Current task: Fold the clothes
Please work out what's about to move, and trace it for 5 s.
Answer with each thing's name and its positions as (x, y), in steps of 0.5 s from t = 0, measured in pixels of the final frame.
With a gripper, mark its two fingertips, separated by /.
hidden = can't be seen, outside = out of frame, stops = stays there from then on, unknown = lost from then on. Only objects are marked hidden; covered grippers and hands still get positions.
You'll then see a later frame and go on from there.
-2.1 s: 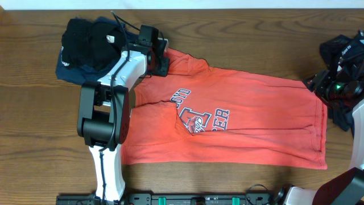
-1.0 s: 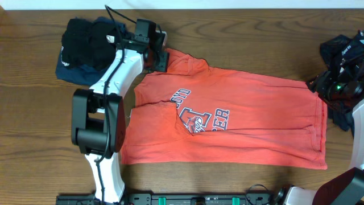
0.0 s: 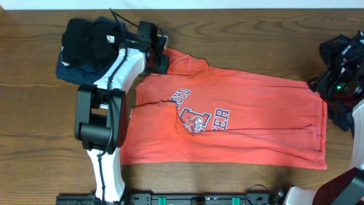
red printed T-shirt: (221, 117) (222, 110) (222, 112) (222, 112) (221, 114) (220, 115) (217, 116) (214, 117) (212, 118) stops
robot's left gripper: (163, 67)/(164, 67) (155, 46)/(155, 46) (147, 46)/(155, 47) (126, 84)/(149, 85) (120, 131)/(137, 124) (127, 141)/(128, 141) (112, 145)/(124, 137) (111, 121)/(123, 114) (128, 102)/(142, 99) (130, 99)/(144, 96) (130, 99)/(144, 96)
robot's right gripper: (309, 82)/(322, 93) (315, 75)/(326, 85) (306, 88)/(318, 99) (296, 109)/(310, 122) (312, 123)/(324, 138) (313, 120)/(325, 137) (315, 102)/(326, 118) (312, 88)/(322, 98) (308, 87)/(314, 93) (309, 81)/(314, 86) (311, 88)/(317, 94)

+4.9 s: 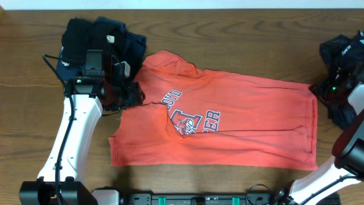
robot's left gripper: (130, 99)/(144, 96) (130, 98)/(144, 95) (130, 98)/(144, 95) (130, 96)/(144, 93) (130, 96)/(144, 93) (130, 96)/(144, 93) (130, 96)/(144, 93) (129, 78)/(143, 76) (137, 69)/(151, 68) stops
robot's right gripper: (311, 88)/(317, 94) (311, 89)/(314, 93) (314, 82)/(314, 82) (313, 80)/(318, 85) (315, 80)/(318, 84) (313, 81)/(316, 84) (313, 79)/(313, 79) (331, 78)/(331, 78) (322, 78)/(329, 86) (311, 84)/(313, 87) (311, 84)/(311, 84)

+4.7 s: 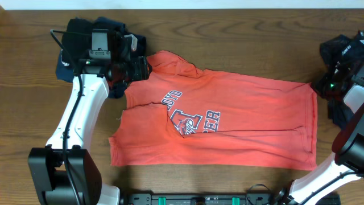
red printed T-shirt: (212, 118) (212, 117) (213, 117) (213, 117) (213, 118) (213, 120) (214, 122) (214, 124) (214, 125) (214, 127) (213, 129)
robot's left gripper: (137, 70)/(150, 69) (136, 65)/(151, 66) (141, 67)/(155, 68) (140, 64)/(153, 65) (149, 62)/(149, 62) (141, 56)/(141, 56) (139, 84)/(139, 84) (135, 89)/(135, 89) (134, 104)/(135, 104) (130, 109)/(131, 109) (129, 111)/(130, 111)
robot's right gripper: (313, 83)/(313, 83) (317, 83)/(317, 83) (320, 84)/(320, 84) (320, 84)/(320, 84) (320, 84)/(320, 84) (323, 85)/(323, 85) (328, 83)/(328, 83) (330, 85)/(330, 85) (331, 86)/(331, 86) (330, 88)/(330, 88) (327, 104)/(327, 104)

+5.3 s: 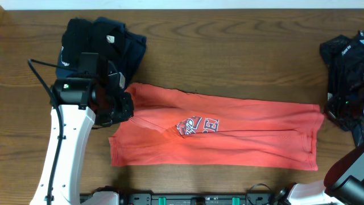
red printed T-shirt: (212, 130) (212, 130) (212, 130) (212, 130) (212, 130) (226, 127) (237, 125) (233, 126) (225, 126) (219, 126) (217, 126)
robot's left gripper: (129, 113)/(130, 113) (127, 118)/(132, 117) (118, 120)/(135, 116) (117, 120)/(135, 116) (118, 115)/(135, 112) stops
robot's right gripper: (324, 113)/(328, 117) (323, 111)/(333, 123) (323, 110)/(334, 122) (307, 123)/(318, 132) (301, 133)/(307, 139) (325, 123)/(325, 123) (339, 113)/(339, 113) (321, 105)/(321, 105) (279, 105)/(279, 105) (271, 114)/(271, 114) (256, 121)/(266, 121)

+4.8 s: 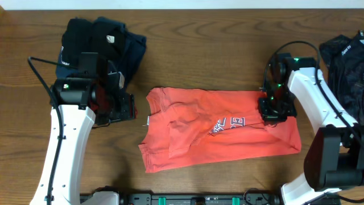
robot's left gripper: (118, 113)/(136, 111) (118, 112)/(136, 109) (118, 111)/(136, 109) (118, 108)/(136, 105) (111, 106)/(131, 102) (100, 104)/(120, 99) stops
robot's right gripper: (264, 124)/(267, 125) (276, 103)/(279, 104) (272, 119)/(272, 119) (271, 121)/(271, 121) (287, 106)/(287, 106) (280, 114)/(280, 114) (252, 136)/(252, 136) (270, 115)/(270, 115) (254, 122)/(265, 125) (250, 119)/(253, 120) (258, 96)/(258, 96)

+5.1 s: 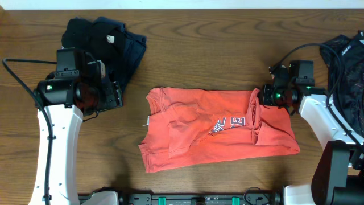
robot's right gripper: (258, 94)/(258, 94) (263, 115)/(272, 119) (262, 126)/(268, 128) (263, 142)/(263, 142) (266, 118)/(281, 123) (256, 130)/(263, 131) (264, 143)/(264, 143) (258, 149)/(262, 151) (255, 114)/(262, 118) (245, 97)/(257, 97) (248, 105)/(256, 104)

